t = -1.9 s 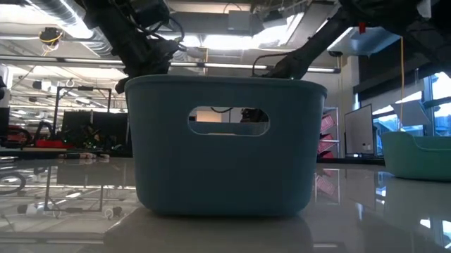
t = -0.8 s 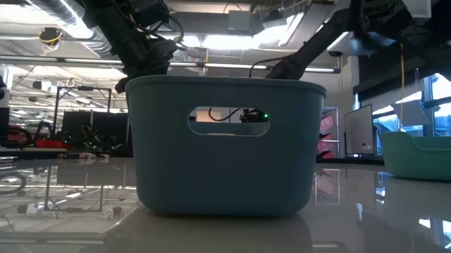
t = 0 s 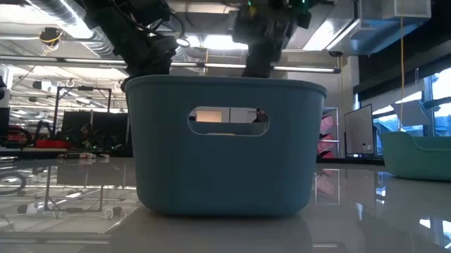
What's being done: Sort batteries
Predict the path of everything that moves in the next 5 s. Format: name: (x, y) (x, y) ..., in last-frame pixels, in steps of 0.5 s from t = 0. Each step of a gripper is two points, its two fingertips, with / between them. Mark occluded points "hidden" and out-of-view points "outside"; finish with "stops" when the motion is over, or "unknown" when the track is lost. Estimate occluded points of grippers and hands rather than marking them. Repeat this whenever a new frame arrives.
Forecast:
robot's left gripper: (168, 104)/(174, 100) (171, 103)/(177, 99) (146, 115)/(153, 113) (88, 121)/(97, 123) (98, 121)/(107, 123) (99, 121)/(107, 123) (99, 120)/(108, 122) (103, 127)/(111, 128) (95, 132)/(104, 134) (95, 132)/(104, 134) (109, 131)/(117, 131)
robot's right gripper: (244, 81)/(244, 82) (233, 126)/(233, 126) (235, 146)/(235, 146) (230, 144)/(231, 145) (231, 144)/(231, 145) (235, 134)/(237, 135) (246, 122)/(251, 124) (256, 140)/(262, 141) (256, 162)/(262, 162) (266, 167)/(267, 167) (272, 159)/(273, 159)

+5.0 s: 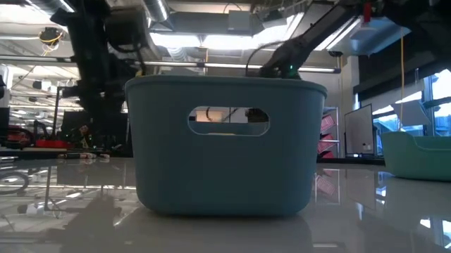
robot's left gripper: (109, 131)/(117, 131) (198, 75)/(203, 67) (218, 21)/(220, 8) (197, 25)/(196, 10) outside (200, 2)/outside (201, 8)/outside (201, 10)/outside (201, 8)/(201, 6) (196, 4)/(196, 2) (199, 36)/(199, 33)
robot's right gripper: (272, 159)/(273, 159) (254, 100)/(255, 100) (232, 36)/(232, 37) (222, 3)/(221, 5) outside (205, 3)/(205, 5) (203, 8)/(203, 10) (200, 13)/(200, 14) (199, 15)/(199, 17) (212, 18)/(212, 27) (261, 57)/(264, 65)

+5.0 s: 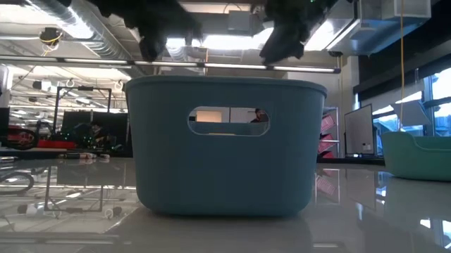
robot's left gripper: (199, 36)/(199, 33) (237, 77)/(238, 74) (218, 125)/(224, 108) (123, 108)/(121, 97) (29, 113)/(30, 118) outside/(8, 145) outside/(10, 143) (17, 137)/(24, 139) (17, 147)/(17, 149) outside/(1, 162) outside
robot's right gripper: (261, 57)/(264, 65) (273, 67)/(277, 75) (300, 72)/(302, 72) (298, 70)/(301, 71) (302, 94)/(304, 94) (310, 115)/(309, 115) (305, 110)/(304, 113) (295, 99)/(295, 106) (299, 100)/(298, 107) stops

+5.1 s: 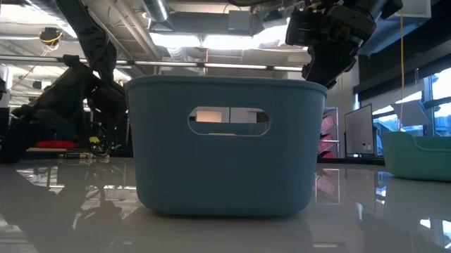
blue plastic basket: (225, 145) (225, 145) (225, 145) (225, 145) (225, 145) (221, 145) (204, 145) (190, 145) stops
black and silver battery: hidden (62, 157) hidden (211, 69) (203, 115) hidden hidden hidden hidden hidden hidden
robot's left gripper: outside (103, 147)/(104, 146) (196, 57)/(196, 56) (214, 69)/(215, 67) (204, 114)/(207, 106) (189, 123)/(198, 106) (145, 67)/(153, 53) (14, 95)/(28, 97) outside outside outside/(6, 164)
robot's right gripper: (302, 99)/(299, 106) (305, 100)/(302, 108) (322, 109)/(320, 117) (309, 103)/(308, 111) (315, 108)/(314, 115) (315, 108)/(313, 115) (313, 108)/(311, 114) (298, 98)/(297, 105) stops

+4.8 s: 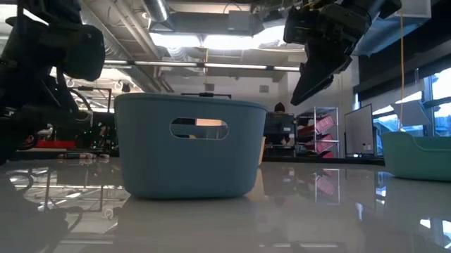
robot's left gripper: outside (14, 160)/(29, 164) (33, 163)/(46, 165) (41, 166)/(43, 166) (174, 95)/(175, 94) (222, 113)/(223, 113) (225, 136)/(229, 133) (225, 110)/(235, 100) (191, 75)/(201, 68) stops
robot's right gripper: (296, 96)/(294, 104) (275, 86)/(275, 92) (263, 94)/(268, 100) (267, 106)/(272, 111) (267, 115)/(273, 120) (267, 118)/(273, 122) (265, 116)/(271, 120) (253, 124)/(258, 128) (245, 147)/(251, 149) (242, 156)/(247, 156) (244, 161)/(250, 162)

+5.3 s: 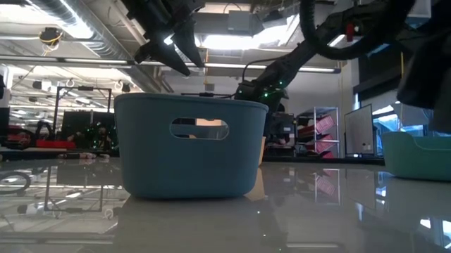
robot's right gripper: (245, 163)/(251, 163) (244, 153)/(248, 153) (236, 155)/(240, 155) (245, 163)/(248, 163) (255, 166)/(259, 166) (246, 161)/(251, 162) (247, 161)/(249, 162) (260, 161)/(262, 162) (260, 139)/(262, 140) (293, 90)/(293, 93) (428, 96)/(427, 100)

